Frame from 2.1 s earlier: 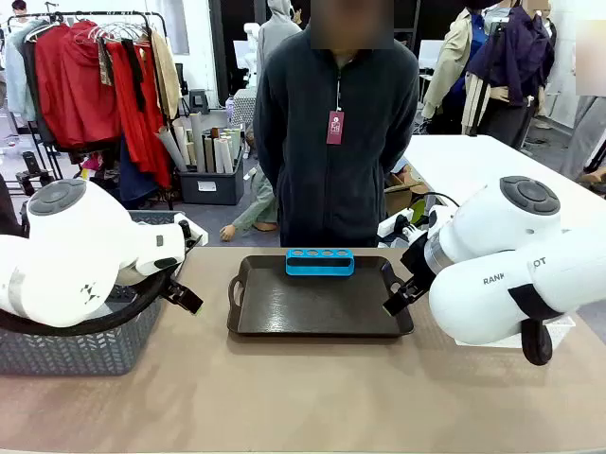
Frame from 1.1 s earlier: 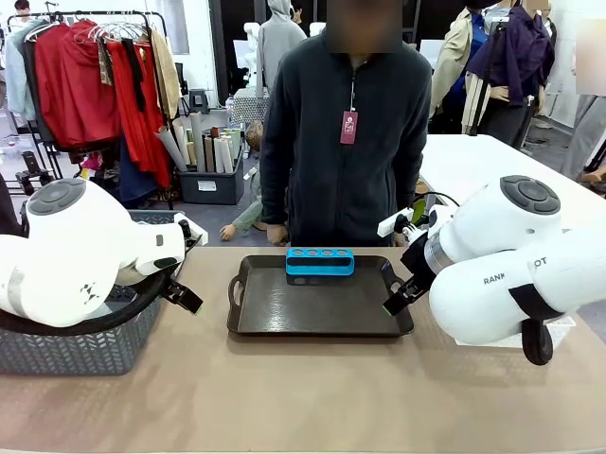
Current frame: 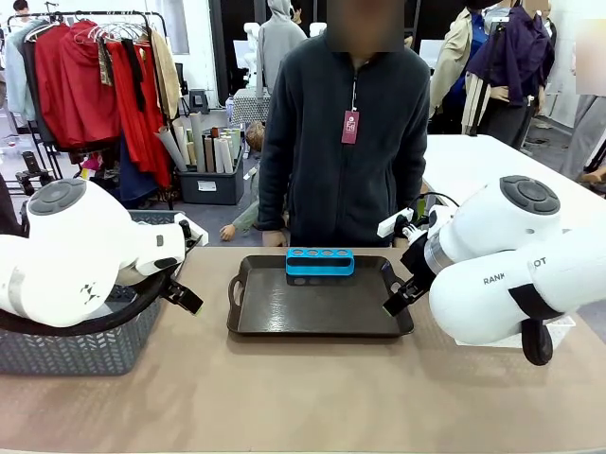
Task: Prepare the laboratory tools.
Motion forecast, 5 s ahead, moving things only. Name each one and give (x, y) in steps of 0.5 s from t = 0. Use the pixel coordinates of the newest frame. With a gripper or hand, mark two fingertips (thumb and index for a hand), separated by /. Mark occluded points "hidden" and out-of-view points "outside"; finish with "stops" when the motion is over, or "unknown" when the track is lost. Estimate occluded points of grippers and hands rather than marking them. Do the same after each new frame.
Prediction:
robot's left gripper: (197, 312)/(167, 292) (210, 311)/(182, 288) (206, 290)/(185, 262) (195, 284)/(175, 254) (198, 287)/(179, 258) (199, 289)/(179, 260) (192, 281)/(181, 260) (193, 217)/(180, 195) (199, 182)/(185, 161) (207, 176)/(194, 155) (205, 174)/(191, 153)
robot's right gripper: (419, 289)/(389, 311) (408, 302)/(378, 322) (406, 282)/(378, 300) (403, 259)/(375, 277) (404, 263)/(375, 281) (404, 264)/(375, 282) (400, 242)/(372, 254) (412, 184)/(390, 193) (434, 155)/(416, 163) (437, 150)/(423, 159) (438, 142)/(423, 151)

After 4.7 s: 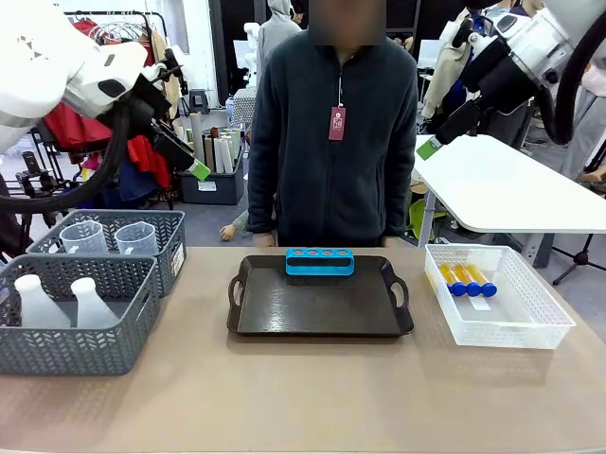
blue-capped test tube with yellow liquid: (481, 280) (481, 280) (481, 280) (481, 280) (487, 278) (438, 212) (381, 138) (347, 81) (336, 39) (330, 17) (332, 27)
hand on the left: (274, 248)/(268, 256) (272, 248)/(267, 257) (271, 249)/(265, 258) (269, 247)/(264, 256) (270, 247)/(265, 255) (270, 248)/(265, 257) (269, 249)/(263, 259) (266, 250)/(260, 259) stops
hand on the right: (383, 249)/(388, 258) (402, 232)/(408, 239) (421, 214)/(427, 220) (471, 262)/(486, 268) (488, 280)/(505, 285) (445, 209)/(448, 205) (386, 128)/(382, 114) (344, 67)/(346, 51) (338, 21)/(338, 11) (336, 2)/(337, 0) (337, 12)/(337, 6)
robot's left gripper: (205, 175)/(192, 154) (206, 175)/(192, 154) (206, 175)/(192, 154) (205, 176)/(192, 155) (180, 172)/(158, 153) (169, 174)/(143, 160) (171, 173)/(145, 158) (146, 194)/(112, 185) (144, 212)/(109, 210) (149, 231)/(114, 233) (148, 243)/(112, 244)

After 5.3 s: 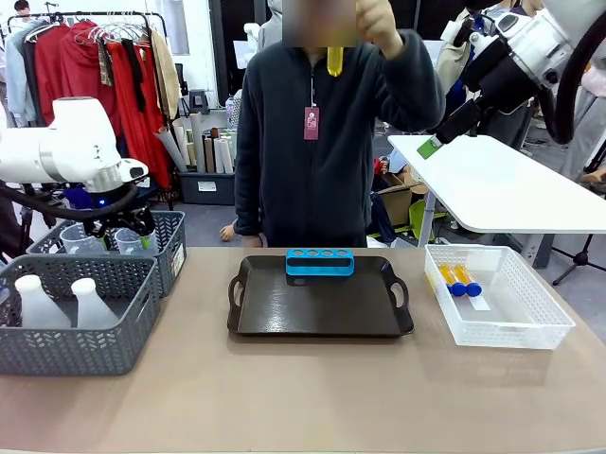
blue-capped test tube with yellow liquid: (336, 47) (343, 135) (345, 216) (342, 247) stops
blue-capped test tube with yellow liquid: (467, 280) (467, 280) (467, 280) (467, 280) (467, 280) (467, 280) (467, 280) (469, 264) (421, 196) (339, 101) (323, 26)
clear plastic measuring cup: (138, 250) (138, 250) (138, 250) (142, 247) (140, 219) (145, 172) (150, 140) (151, 142) (174, 152) (210, 166) (215, 166)
hand on the right: (338, 29)/(336, 14) (344, 119)/(343, 108) (348, 206)/(338, 200) (345, 238)/(334, 233) (338, 209)/(361, 225) (379, 211)/(394, 220) (466, 277)/(484, 286) (467, 269)/(483, 272) (419, 195)/(429, 189) (341, 88)/(338, 71) (329, 8)/(327, 0)
robot's left gripper: (145, 248)/(109, 248) (143, 251)/(112, 249) (136, 253)/(122, 253) (132, 251)/(127, 251) (128, 223)/(123, 222) (130, 173)/(125, 171) (130, 144)/(125, 141) (132, 146)/(127, 144) (148, 150)/(144, 148) (189, 165)/(186, 162) (191, 166)/(188, 163)

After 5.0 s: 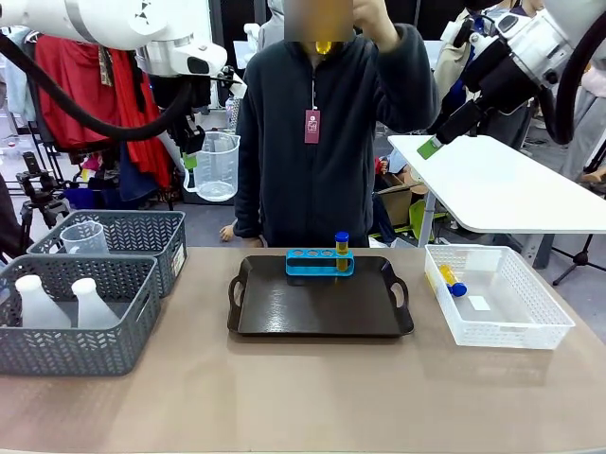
blue-capped test tube with yellow liquid: (323, 26) (320, 9) (322, 22) (323, 83) (323, 157) (325, 210) (326, 233) (327, 243) (328, 250) stops
clear plastic measuring cup: (215, 166) (235, 151) (279, 173) (298, 195) (311, 217) (316, 227) (309, 221) (305, 219) (301, 219) (314, 237) (335, 257)
hand on the right: (329, 8)/(327, 0) (331, 0)/(331, 0) (329, 6)/(327, 0) (327, 69)/(324, 60) (324, 146)/(322, 135) (325, 202)/(321, 191) (330, 226)/(323, 216) (349, 223)/(351, 220) (371, 214)/(384, 219) (421, 246)/(434, 252) (453, 275)/(468, 282)
robot's left gripper: (191, 166)/(188, 163) (211, 153)/(209, 149) (261, 177)/(259, 173) (284, 205)/(283, 201) (295, 224)/(294, 221) (296, 228)/(295, 225) (288, 220)/(287, 217) (276, 216)/(275, 212) (277, 217)/(276, 213) (282, 224)/(281, 220) (314, 251)/(314, 248)

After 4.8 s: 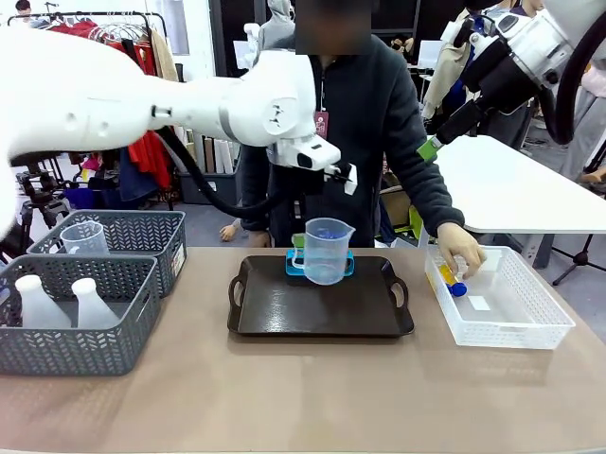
blue-capped test tube with yellow liquid: (452, 280) (454, 280) (459, 276) (430, 201) (354, 96) (336, 49) (328, 17) (329, 8) (332, 7) (335, 8) (333, 58)
clear plastic measuring cup: (325, 251) (349, 266) (364, 282) (365, 288) stops
hand on the right: (454, 271)/(467, 277) (450, 281)/(469, 289) (457, 278)/(474, 281) (423, 188)/(438, 191) (351, 83)/(355, 69) (343, 33)/(342, 19) (333, 2)/(332, 0) (337, 0)/(338, 0) (341, 0)/(342, 0) (343, 0)/(344, 0) (337, 41)/(335, 26)
robot's left gripper: (300, 244)/(300, 241) (326, 259)/(326, 256) (340, 275)/(341, 271) (341, 280)/(341, 277) (341, 284)/(343, 276) (340, 278)/(345, 260) (333, 261)/(338, 240) (310, 238)/(313, 214) (276, 217)/(268, 189) (226, 205)/(198, 179) (231, 207)/(204, 180)

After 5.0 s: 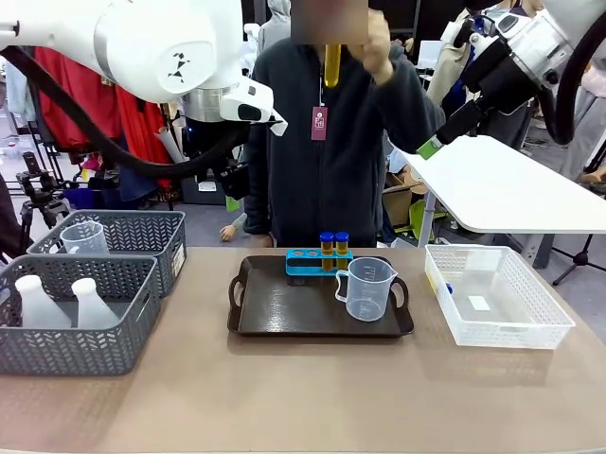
blue-capped test tube with yellow liquid: (333, 58) (322, 150) (312, 229) (312, 252) stops
blue-capped test tube with yellow liquid: (439, 281) (439, 281) (439, 281) (439, 281) (439, 281) (439, 281) (439, 281) (439, 281) (441, 281) (446, 280) (439, 238)
white plastic conical flask: (96, 314) (96, 314) (96, 314) (96, 314) (96, 314) (96, 314) (96, 314) (96, 314) (96, 312) (100, 300) (100, 257)
hand on the left: (273, 248)/(267, 257) (272, 247)/(266, 256) (269, 246)/(263, 255) (262, 248)/(256, 258) (259, 251)/(253, 260) (265, 251)/(259, 260) (271, 251)/(266, 260) (274, 248)/(269, 258) (273, 247)/(268, 255) stops
hand on the right: (337, 41)/(335, 26) (324, 136)/(319, 126) (311, 216)/(308, 213) (311, 225)/(326, 231) (358, 196)/(381, 211) (370, 219)/(386, 231) (383, 241)/(391, 250) (393, 218)/(398, 228) (448, 262)/(458, 267) (446, 275)/(462, 284) (435, 232)/(453, 237)
robot's left gripper: (231, 207)/(204, 180) (205, 196)/(170, 173) (138, 188)/(88, 176) (112, 231)/(62, 230) (98, 257)/(50, 256) (104, 280)/(58, 280) (104, 287)/(58, 288) (105, 293)/(61, 293) (96, 297)/(74, 297) (98, 293)/(79, 293) (101, 235)/(80, 233)

